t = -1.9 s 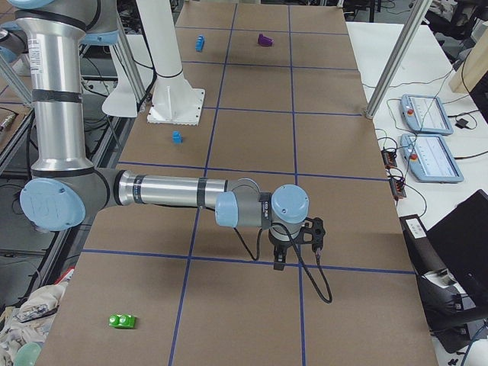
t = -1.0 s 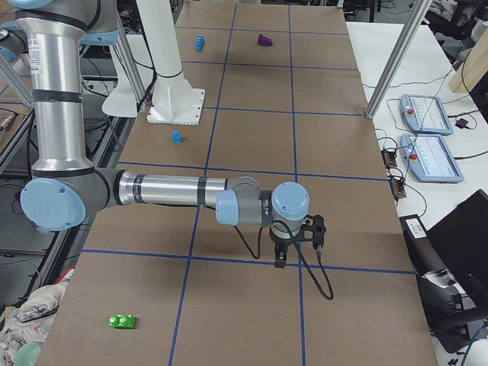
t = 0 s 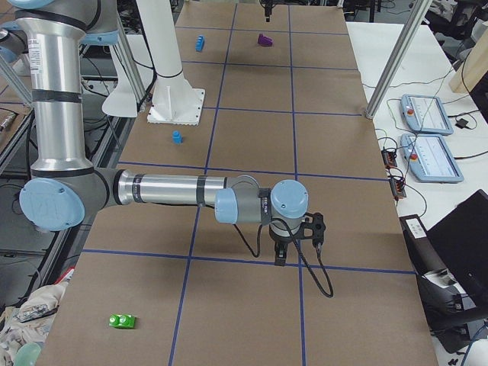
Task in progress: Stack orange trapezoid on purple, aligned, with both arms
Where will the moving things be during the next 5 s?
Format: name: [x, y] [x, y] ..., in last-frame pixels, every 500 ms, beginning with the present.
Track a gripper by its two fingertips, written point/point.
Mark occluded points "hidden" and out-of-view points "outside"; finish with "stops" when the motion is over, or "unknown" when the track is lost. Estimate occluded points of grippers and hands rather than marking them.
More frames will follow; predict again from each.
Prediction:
purple trapezoid block: [265, 40] [265, 40] [265, 40] [265, 41] [267, 41] [276, 47] [283, 65] [288, 83] [284, 99] [280, 106] [279, 109]
robot's left gripper: [270, 16]/[267, 23] [266, 30]/[264, 37] [264, 35]/[262, 42] [263, 38]/[262, 43] [265, 40]/[264, 42] [277, 42]/[276, 45] [288, 55]/[287, 58] [287, 81]/[285, 85] [282, 98]/[279, 102] [278, 104]/[276, 108] [281, 104]/[276, 111]
robot's right gripper: [281, 231]/[279, 259] [282, 230]/[280, 258] [281, 230]/[279, 257] [280, 229]/[279, 257] [281, 227]/[280, 255] [284, 218]/[284, 245] [284, 214]/[285, 241] [281, 216]/[281, 243] [282, 214]/[281, 240] stops

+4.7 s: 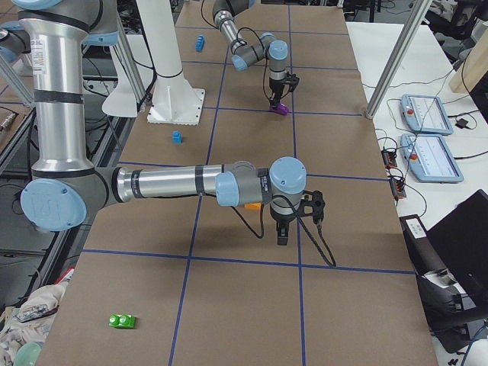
orange trapezoid block: [252, 204] [252, 204] [252, 204] [252, 204] [252, 204] [252, 204] [252, 204] [252, 203] [253, 201] [268, 163] [281, 125]
robot's left gripper: [278, 106]/[275, 109] [285, 100]/[279, 109] [298, 88]/[293, 98] [304, 66]/[301, 76] [303, 47]/[300, 56] [303, 45]/[299, 53] [302, 44]/[299, 53] [302, 44]/[299, 53] [302, 44]/[298, 53] [301, 39]/[297, 48] [302, 23]/[298, 32]
robot's right gripper: [282, 213]/[282, 239] [284, 209]/[284, 236] [285, 187]/[287, 211] [273, 179]/[271, 200] [260, 181]/[258, 200] [252, 189]/[251, 208] [251, 195]/[250, 212] [252, 197]/[251, 211] [251, 197]/[251, 204] [267, 166]/[267, 173] [279, 121]/[278, 127]

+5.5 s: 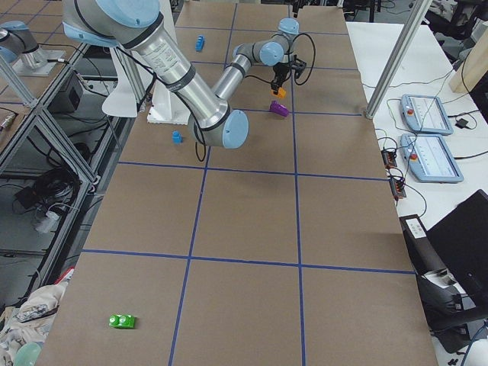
orange trapezoid block: [279, 91] [276, 96] [276, 98] stops
robot's right gripper: [278, 91]/[275, 95] [275, 95]/[271, 99] [276, 98]/[273, 101] [277, 99]/[273, 102] [277, 99]/[274, 102] [277, 99]/[274, 102] [277, 100]/[274, 103] [276, 101]/[273, 104] [277, 101]/[274, 105] [277, 102]/[274, 106] [279, 97]/[272, 105]

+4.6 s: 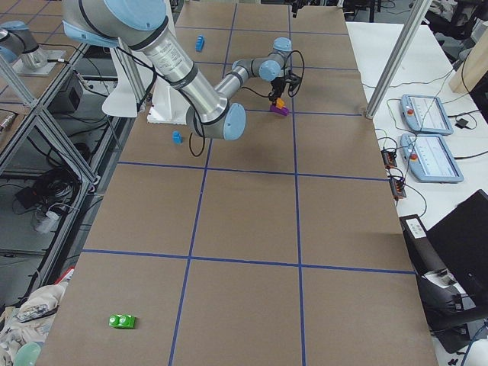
robot's left gripper: [299, 9]/[294, 17] [299, 9]/[294, 17] [300, 7]/[294, 15] outside/[291, 4] outside outside stops
robot's right gripper: [277, 102]/[274, 106] [279, 96]/[272, 105] [286, 81]/[278, 93] [298, 86]/[294, 99] [305, 122]/[305, 138] [296, 177]/[301, 198] [284, 211]/[286, 236] [273, 226]/[274, 253] [268, 230]/[268, 258] stops

